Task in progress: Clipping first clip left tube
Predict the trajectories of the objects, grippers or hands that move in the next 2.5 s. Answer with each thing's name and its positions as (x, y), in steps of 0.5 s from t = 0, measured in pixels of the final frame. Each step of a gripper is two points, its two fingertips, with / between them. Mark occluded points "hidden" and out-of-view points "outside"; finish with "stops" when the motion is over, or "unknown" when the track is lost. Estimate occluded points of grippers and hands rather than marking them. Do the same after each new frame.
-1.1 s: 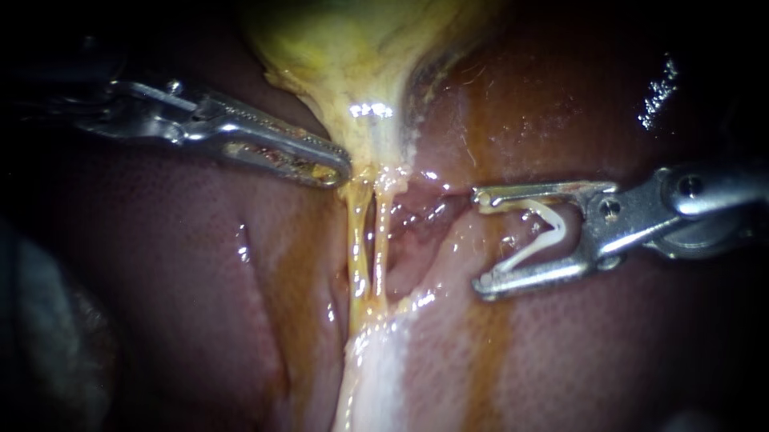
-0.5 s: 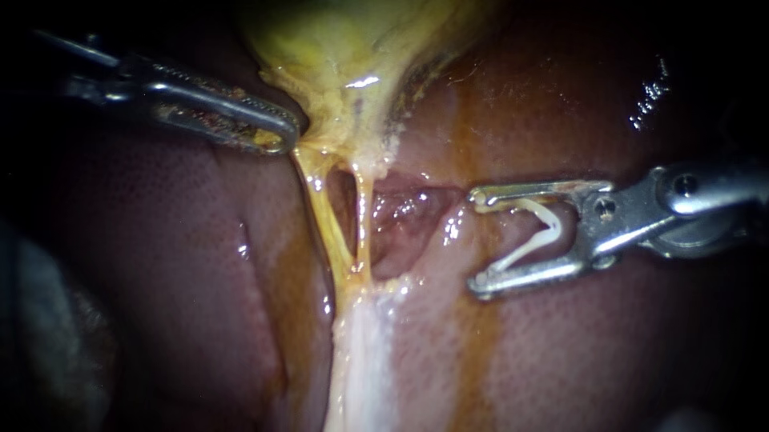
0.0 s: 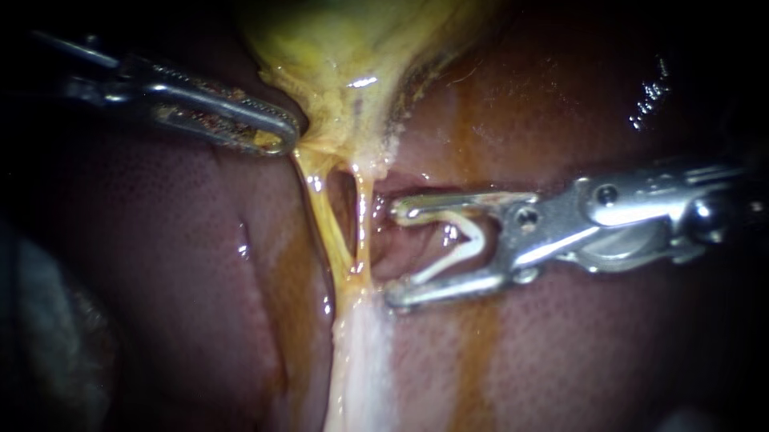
white surgical clip: (446, 247) (384, 264) (384, 269) (342, 282) (325, 303) (328, 300)
right gripper: (393, 210)/(387, 298) (338, 234)/(333, 313) (346, 238)/(336, 314) (298, 252)/(294, 330) (279, 275)/(275, 355) (279, 275)/(274, 348)

